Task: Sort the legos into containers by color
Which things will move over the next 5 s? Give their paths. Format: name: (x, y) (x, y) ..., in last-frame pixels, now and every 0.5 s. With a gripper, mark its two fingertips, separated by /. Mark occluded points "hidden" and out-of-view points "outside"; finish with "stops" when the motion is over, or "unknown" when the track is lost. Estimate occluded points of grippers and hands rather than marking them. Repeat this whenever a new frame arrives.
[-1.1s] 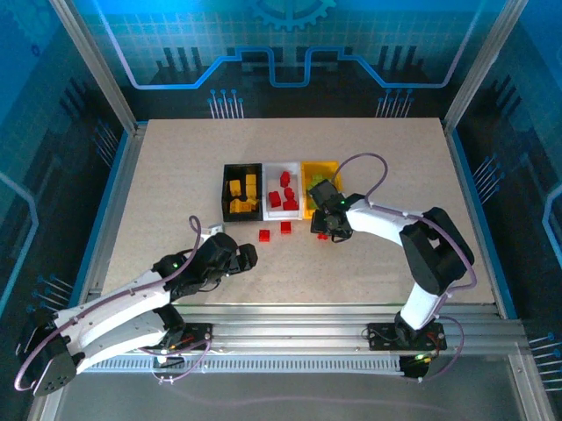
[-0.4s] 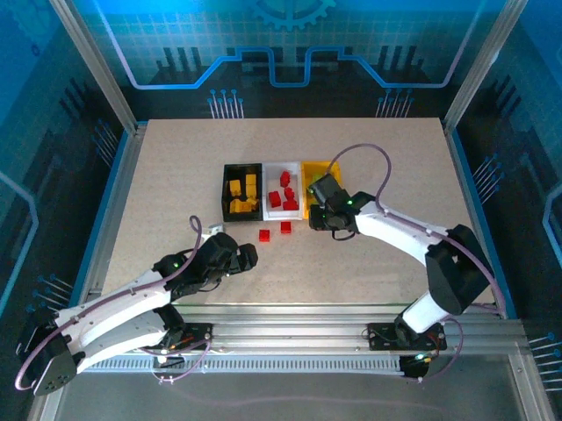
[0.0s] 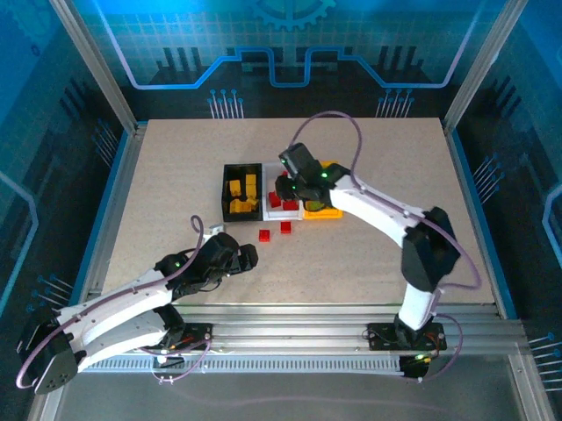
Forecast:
red lego brick: (264, 235) (264, 235) (264, 235) hidden hidden hidden hidden (286, 197) (287, 199) hidden hidden
robot's left gripper: (222, 260)/(251, 253) (221, 261)/(250, 254) (222, 257)/(252, 250) (246, 242)/(271, 242) (252, 237)/(269, 238) (258, 235)/(266, 235) (271, 211)/(280, 211) (276, 188)/(290, 187) (265, 179)/(296, 175) (220, 236)/(249, 228) (208, 247)/(236, 236)
robot's right gripper: (282, 189)/(291, 188) (273, 184)/(289, 182) (280, 181)/(302, 179) (308, 214)/(329, 213) (320, 214)/(342, 214) (322, 215)/(344, 216) (326, 218)/(348, 219) (328, 218)/(349, 220) (314, 229)/(337, 229) (283, 230)/(305, 227) (279, 231)/(296, 229)

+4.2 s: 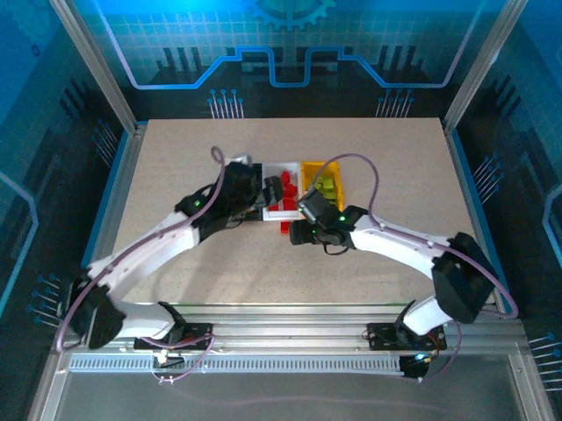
red lego brick: (285, 227) hidden hidden hidden hidden (283, 185) stops
robot's left gripper: (246, 192)/(276, 185) (211, 245)/(239, 235) (208, 248)/(236, 237) (208, 248)/(235, 237) (207, 249)/(235, 238) (206, 251)/(234, 240) (198, 243)/(228, 231) (168, 216)/(198, 203) (166, 203)/(196, 196) (175, 198)/(205, 194) (176, 197)/(206, 193)
robot's right gripper: (297, 233)/(319, 230) (279, 229)/(299, 227) (281, 232)/(297, 230) (282, 229)/(291, 228) (279, 200)/(288, 199) (271, 181)/(285, 179) (286, 176)/(307, 175) (345, 193)/(376, 198) (375, 193)/(405, 204) (379, 192)/(411, 194) (369, 200)/(398, 198)

